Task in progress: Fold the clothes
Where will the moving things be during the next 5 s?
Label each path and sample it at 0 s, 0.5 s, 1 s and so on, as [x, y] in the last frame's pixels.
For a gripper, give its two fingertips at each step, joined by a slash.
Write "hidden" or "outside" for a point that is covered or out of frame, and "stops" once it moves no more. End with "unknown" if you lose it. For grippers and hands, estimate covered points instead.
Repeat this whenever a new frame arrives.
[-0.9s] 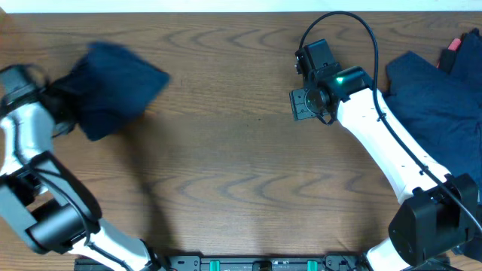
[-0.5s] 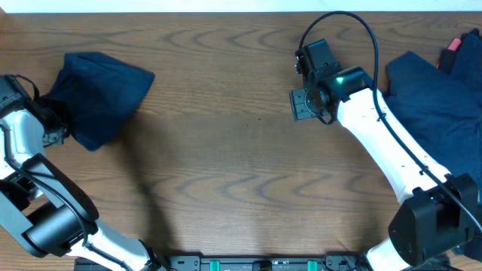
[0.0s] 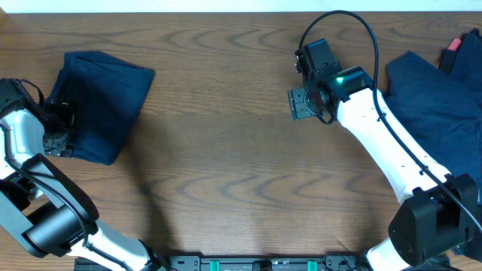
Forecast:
robot's left gripper: [73, 144]/[81, 111] [113, 111]/[138, 86] [153, 150]/[190, 142] [138, 136]/[178, 129] [119, 159]/[163, 152] [118, 168]/[161, 162] stops
robot's right gripper: [296, 105]/[322, 100] [281, 70]/[316, 70] [346, 86]/[381, 98] [361, 96]/[400, 107] [372, 135]/[414, 146] [375, 135]/[418, 147] [376, 137]/[419, 148] [377, 151]/[419, 161] [364, 145]/[404, 146] [356, 150]/[396, 150] [356, 150]/[396, 149]

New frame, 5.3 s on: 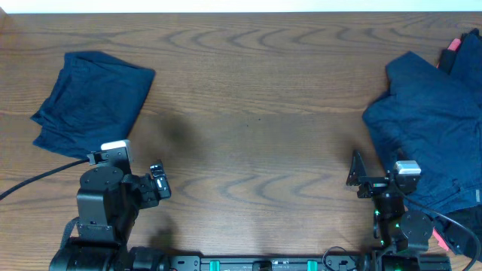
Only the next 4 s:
robot's left gripper: [118, 169]/[161, 162] [118, 169]/[161, 162] [121, 182]/[161, 174] [125, 159]/[163, 152] [125, 154]/[165, 151] stops

